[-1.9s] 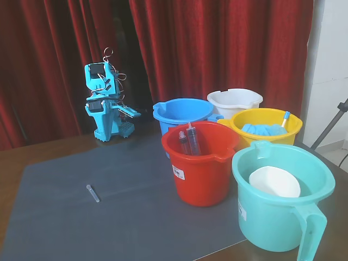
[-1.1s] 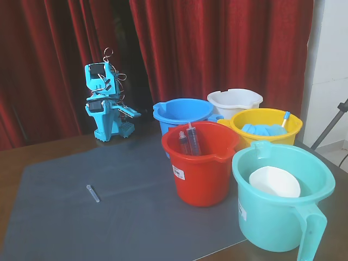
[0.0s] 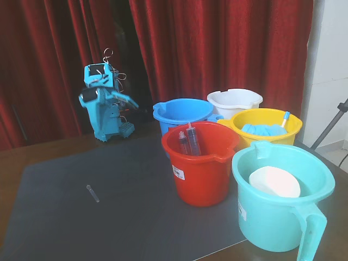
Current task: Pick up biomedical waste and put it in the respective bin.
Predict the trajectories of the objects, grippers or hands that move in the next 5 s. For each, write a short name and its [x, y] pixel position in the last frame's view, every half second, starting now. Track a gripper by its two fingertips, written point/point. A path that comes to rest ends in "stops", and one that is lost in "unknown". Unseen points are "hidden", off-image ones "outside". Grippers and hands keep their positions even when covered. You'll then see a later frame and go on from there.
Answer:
gripper: [102, 135]/[102, 135] [88, 119]/[85, 116] [88, 166]/[84, 169] [90, 172]/[84, 175] [90, 174]/[61, 188] [102, 190]/[76, 207] [104, 188]/[80, 205] [105, 188]/[80, 205] [104, 189]/[98, 194] [104, 189]/[103, 190] [92, 192]/[90, 193]

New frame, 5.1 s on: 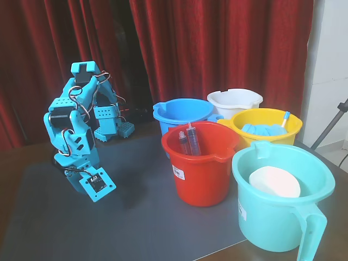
clear plastic capped needle: hidden [102, 153] [168, 96] [196, 61] [217, 67] hidden hidden hidden hidden hidden hidden
gripper: [91, 192]/[90, 193] [100, 155]/[98, 155] [169, 100]/[167, 100] [199, 47]/[198, 48] [219, 72]/[218, 73] [233, 79]/[233, 80] [235, 78]/[231, 84] [206, 45]/[206, 45] [102, 93]/[102, 93] [108, 136]/[108, 136] [102, 141]/[102, 141]

